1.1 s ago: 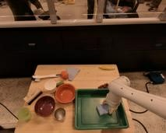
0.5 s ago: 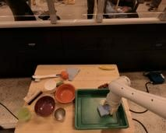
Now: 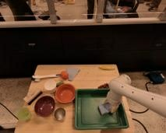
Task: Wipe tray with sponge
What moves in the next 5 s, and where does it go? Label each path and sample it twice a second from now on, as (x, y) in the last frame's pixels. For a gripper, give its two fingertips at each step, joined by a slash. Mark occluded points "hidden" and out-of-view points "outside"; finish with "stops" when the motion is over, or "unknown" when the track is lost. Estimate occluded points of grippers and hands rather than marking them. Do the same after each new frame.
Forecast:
blue sponge: (105, 109) (99, 105) (97, 114) (104, 111) (102, 107) (98, 111) (103, 113) (102, 109) (95, 109) (100, 110) (107, 109)
robot's right gripper: (109, 109)/(109, 108) (102, 105)/(102, 104) (102, 114)/(101, 113) (111, 112)/(110, 111) (104, 103)/(104, 103) (100, 112)/(99, 111) (109, 114)/(108, 113) (106, 104)/(105, 103) (97, 108)/(96, 107) (104, 111)/(103, 110) (109, 107)/(109, 107)

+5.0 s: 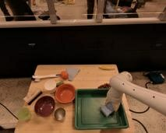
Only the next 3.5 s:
blue sponge: (107, 109) (102, 107) (97, 105) stops
robot's right gripper: (109, 107)/(109, 107) (100, 105)/(99, 104) stops

